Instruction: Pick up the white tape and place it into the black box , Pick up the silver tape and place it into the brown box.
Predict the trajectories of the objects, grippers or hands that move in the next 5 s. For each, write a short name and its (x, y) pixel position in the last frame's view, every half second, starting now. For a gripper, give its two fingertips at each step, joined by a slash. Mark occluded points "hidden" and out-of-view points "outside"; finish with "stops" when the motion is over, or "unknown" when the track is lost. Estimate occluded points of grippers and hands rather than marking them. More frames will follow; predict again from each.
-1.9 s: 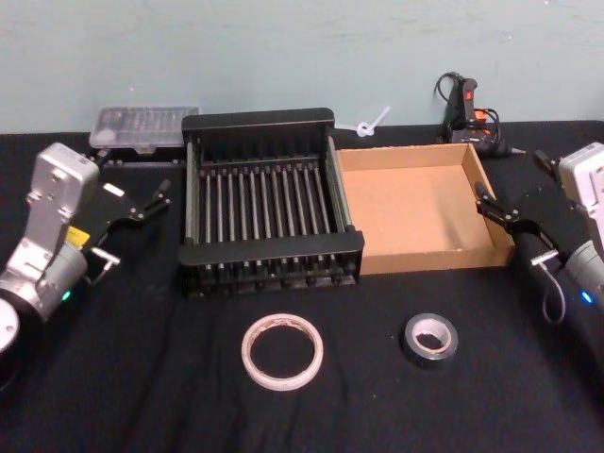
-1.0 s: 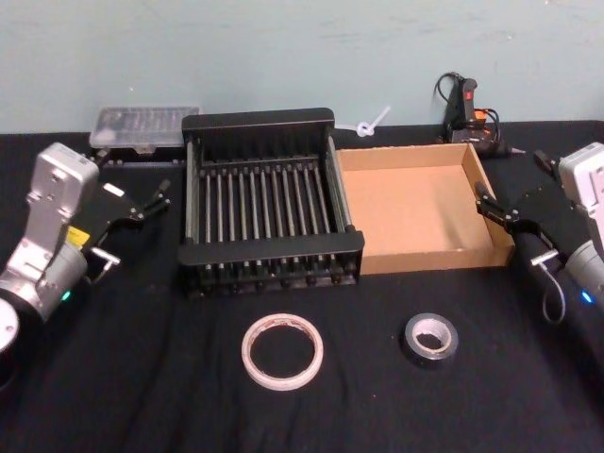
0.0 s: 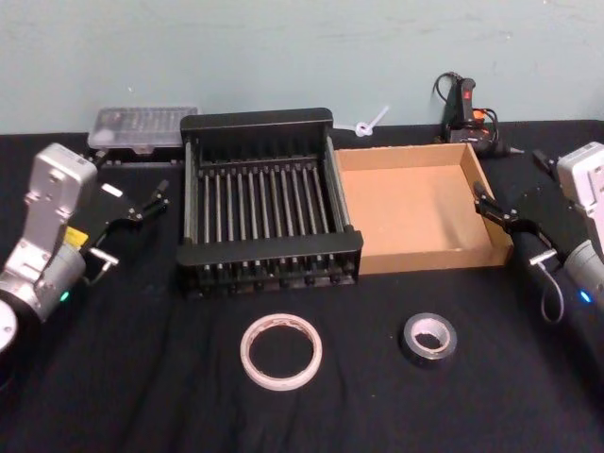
robot's right gripper: (479, 182)/(534, 155) (476, 185)/(531, 159) (463, 194)/(515, 169) (451, 216)/(501, 190) (441, 269)/(487, 241) (437, 314)/(480, 284) (430, 325)/(472, 295) (428, 328)/(470, 297) (428, 328)/(469, 297) (435, 322)/(462, 302) (447, 315)/(454, 310)

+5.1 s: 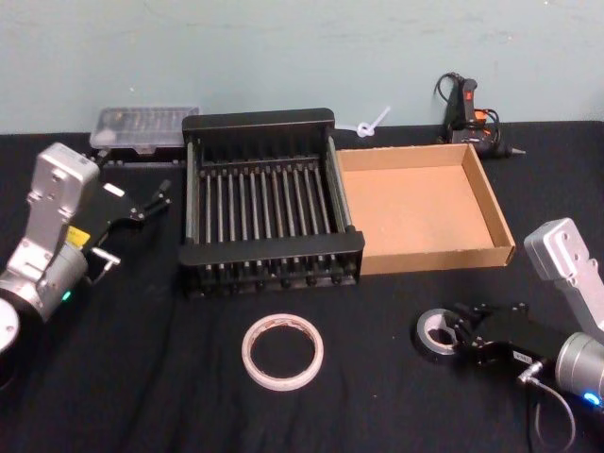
silver tape roll: (441, 335) (440, 331) (436, 287) (431, 243) (423, 199) (411, 178) (408, 187) (406, 195) (404, 203) stops
robot's right gripper: (448, 315)/(454, 310) (447, 312)/(454, 307) (449, 273)/(455, 268) (441, 223)/(448, 219) (439, 179)/(446, 175) (426, 160)/(432, 157) (421, 168)/(428, 165) (420, 171)/(428, 168) (409, 173)/(436, 163) (400, 176)/(445, 159) (401, 177)/(445, 160)

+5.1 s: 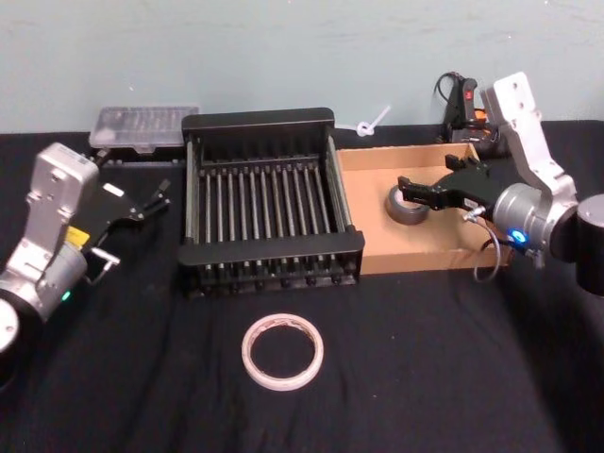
robot's right gripper: (402, 180)/(446, 162) (412, 195)/(455, 170) (408, 239)/(447, 203) (388, 298)/(421, 256) (343, 324)/(372, 279) (303, 341)/(329, 293) (285, 347)/(311, 299) stops

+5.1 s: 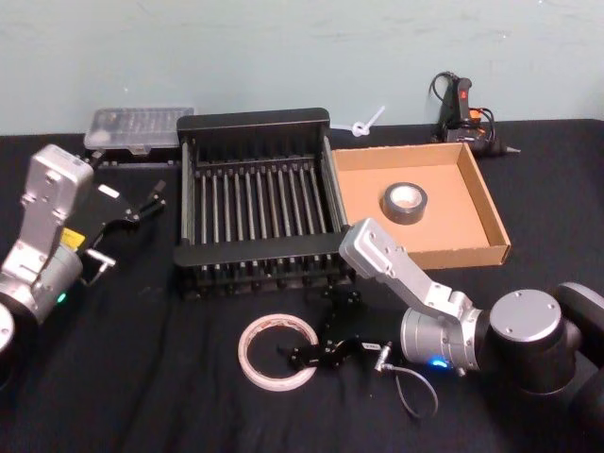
white tape roll: (282, 352) (279, 351) (285, 353) (291, 355) (300, 330) (307, 283) (307, 223) (296, 183) (287, 178) (279, 181) (284, 203)
robot's right gripper: (284, 345)/(312, 300) (289, 336)/(305, 309) (298, 326)/(302, 319) (299, 323)/(302, 318) (304, 300)/(307, 294) (316, 253)/(320, 247) (319, 194)/(324, 189) (311, 156)/(316, 152) (302, 145)/(307, 141) (298, 159)/(303, 156) (295, 161)/(305, 154)

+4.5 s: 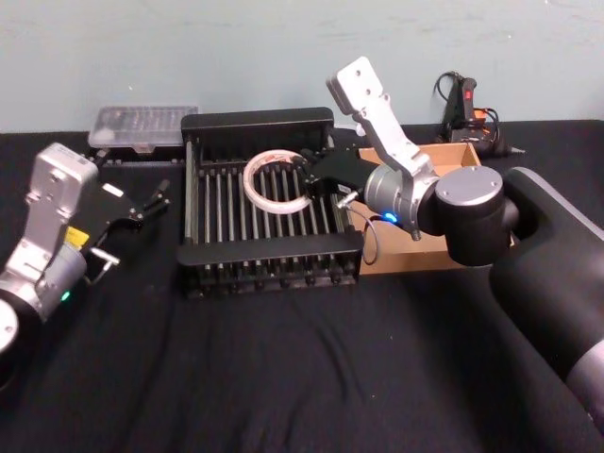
white tape roll: (279, 181) (284, 203) (287, 216) stops
robot's right gripper: (298, 159)/(303, 156) (295, 161)/(305, 154) (284, 167)/(313, 148) (278, 172)/(319, 144) (284, 174)/(325, 145) (320, 162)/(363, 132) (381, 147)/(429, 123) (427, 149)/(481, 129) (434, 156)/(488, 133) stops

